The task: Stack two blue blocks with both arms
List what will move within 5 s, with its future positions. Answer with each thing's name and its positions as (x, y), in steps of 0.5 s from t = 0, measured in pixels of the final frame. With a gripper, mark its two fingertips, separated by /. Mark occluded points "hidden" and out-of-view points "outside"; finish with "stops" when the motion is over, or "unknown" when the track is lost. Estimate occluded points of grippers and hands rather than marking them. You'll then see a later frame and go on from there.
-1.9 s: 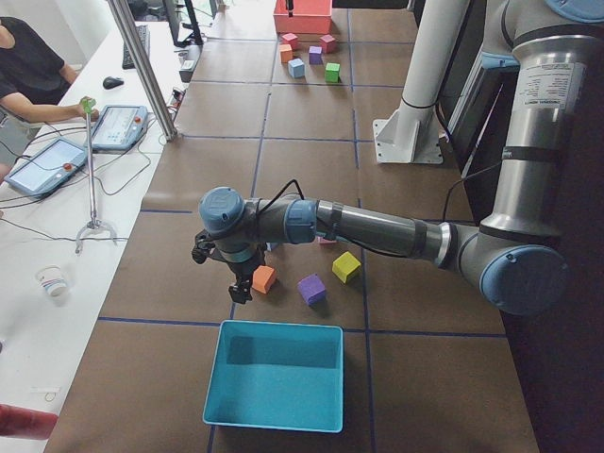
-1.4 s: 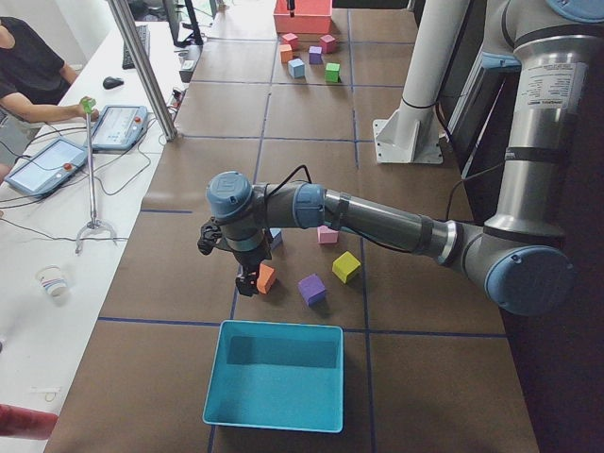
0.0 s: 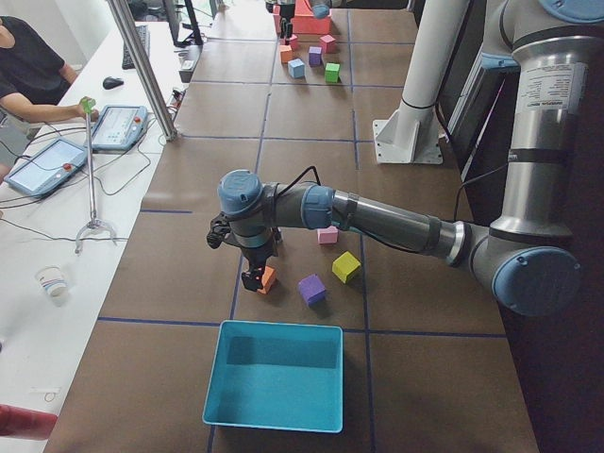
light blue block: (296, 68) (296, 68) (296, 68) (296, 68) (295, 90) (293, 111) (293, 131) stops
robot's left gripper: (261, 286)/(274, 256) (263, 279)/(277, 249) (264, 275)/(277, 245) (265, 273)/(278, 243) (265, 273)/(278, 243) (266, 274)/(279, 244) (267, 275)/(279, 245) (264, 277)/(278, 248) (263, 276)/(276, 248) (251, 255)/(263, 229) (246, 245)/(260, 224)
robot's right gripper: (288, 52)/(283, 45) (294, 66)/(288, 58) (300, 72)/(293, 65) (301, 73)/(296, 68) (293, 81)/(291, 77) (293, 114)/(293, 109) (294, 136)/(296, 130) (295, 139)/(298, 133) (292, 124)/(296, 115) (290, 77)/(294, 73) (291, 74)/(295, 68)

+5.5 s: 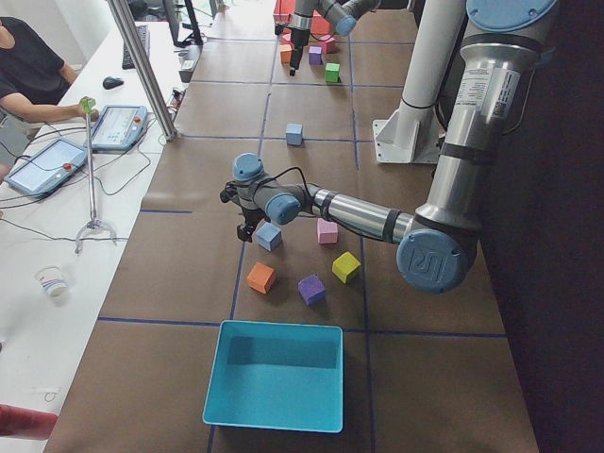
light blue block: (269, 236) (269, 236) (269, 236) (269, 236) (278, 192) (288, 148) (291, 134) (293, 128) (295, 122) stops
robot's left gripper: (251, 242)/(267, 223) (260, 244)/(277, 226) (267, 246)/(283, 229) (270, 248)/(281, 235) (267, 217)/(274, 205) (288, 158)/(292, 147) (301, 132)/(304, 122) stops
robot's right gripper: (291, 77)/(295, 71) (292, 79)/(296, 73) (292, 80)/(296, 73) (294, 83)/(297, 76) (293, 77)/(297, 70) (291, 57)/(294, 51) stops

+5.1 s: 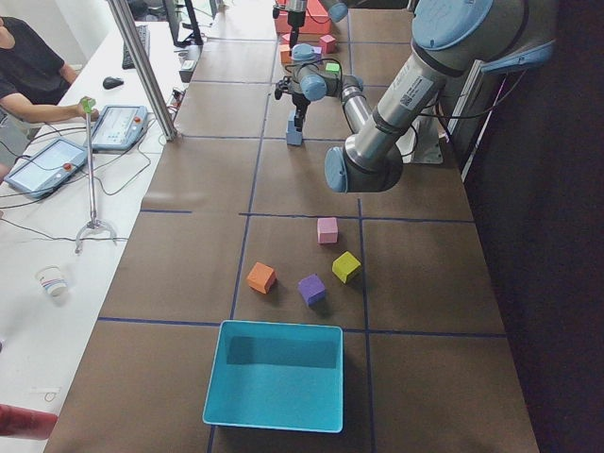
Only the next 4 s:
robot's left gripper: (298, 131)/(301, 123) (296, 133)/(301, 119) (290, 122)/(295, 107) (278, 139)/(285, 122) (250, 217)/(264, 195) (232, 308)/(246, 276) (237, 314)/(248, 281) (240, 314)/(252, 281) (248, 321)/(259, 288)
robot's right gripper: (291, 58)/(292, 50) (290, 58)/(292, 51) (291, 58)/(292, 50) (287, 45)/(288, 38) (286, 22)/(284, 15) (290, 15)/(287, 8) stops

